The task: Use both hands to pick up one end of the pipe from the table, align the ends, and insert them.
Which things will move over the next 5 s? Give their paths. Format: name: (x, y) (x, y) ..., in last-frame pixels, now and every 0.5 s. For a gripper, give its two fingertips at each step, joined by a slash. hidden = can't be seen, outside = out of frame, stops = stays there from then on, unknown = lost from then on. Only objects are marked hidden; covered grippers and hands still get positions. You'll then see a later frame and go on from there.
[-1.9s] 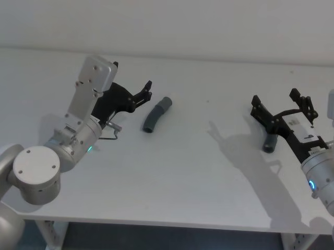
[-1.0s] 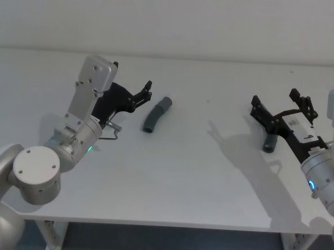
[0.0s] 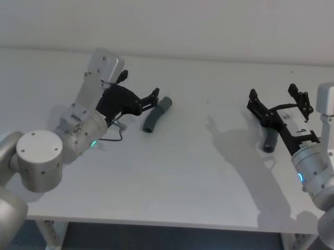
robot's left gripper: (128, 73)/(157, 91) (136, 80)/(163, 98) (139, 86)/(165, 103) (140, 94)/(165, 111) (141, 96)/(165, 113) (143, 100)/(167, 116) (145, 103)/(167, 117) (150, 106)/(162, 114) stops
robot's right gripper: (253, 91)/(290, 85) (252, 90)/(290, 84) (252, 90)/(290, 84) (252, 90)/(290, 84) (252, 90)/(290, 84) (252, 90)/(290, 84) (252, 90)/(290, 84) (252, 90)/(290, 84) (255, 84)/(293, 78) (263, 90)/(300, 82) (261, 106)/(297, 98)

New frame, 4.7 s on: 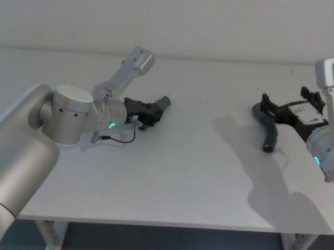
gray pipe with white connector: (156, 110) (156, 110) (156, 110) (156, 110) (156, 110) (156, 110) (156, 110) (156, 110) (156, 110) (155, 108) (154, 101)
gray corrugated pipe: (268, 127) (268, 127) (268, 127) (268, 127) (268, 127) (268, 127) (268, 127) (267, 127) (260, 129) (259, 127) (254, 122)
robot's left gripper: (152, 108)/(160, 113) (152, 108)/(160, 113) (152, 108)/(160, 113) (152, 108)/(160, 113) (152, 108)/(160, 113) (152, 108)/(160, 113) (152, 108)/(160, 113) (152, 108)/(160, 113) (152, 108)/(160, 113) (152, 108)/(160, 113) (151, 97)/(159, 102)
robot's right gripper: (264, 96)/(301, 89) (256, 111)/(292, 104) (252, 116)/(286, 110) (249, 119)/(282, 114) (247, 122)/(280, 117) (247, 124)/(280, 120) (248, 125)/(280, 121) (251, 125)/(275, 122) (258, 125)/(268, 123) (259, 125)/(267, 124) (252, 117)/(260, 116)

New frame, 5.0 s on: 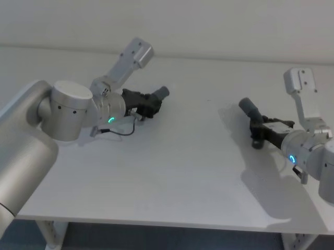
gray pipe with white connector: (154, 101) (159, 92) (164, 87) (165, 100) (166, 106) (167, 108) (168, 109) (168, 109) (169, 113) (170, 117) (171, 117)
gray corrugated pipe: (254, 122) (244, 110) (235, 100) (231, 103) (231, 110) (233, 119) (235, 122) (232, 124) (232, 124) (233, 123) (235, 123)
robot's left gripper: (151, 97)/(159, 102) (155, 78)/(163, 84) (162, 83)/(169, 90) (161, 97)/(167, 105) (162, 103)/(167, 112) (164, 105)/(169, 114) (165, 106)/(170, 115) (166, 106)/(171, 115) (166, 111)/(171, 119) (168, 114)/(172, 123) (168, 115)/(173, 124)
robot's right gripper: (252, 117)/(260, 116) (241, 100)/(248, 99) (232, 97)/(239, 94) (227, 101)/(232, 96) (227, 110)/(231, 104) (232, 120)/(234, 113) (233, 122)/(235, 115) (230, 124)/(231, 117) (230, 124)/(232, 117) (231, 123)/(232, 116) (234, 124)/(235, 116)

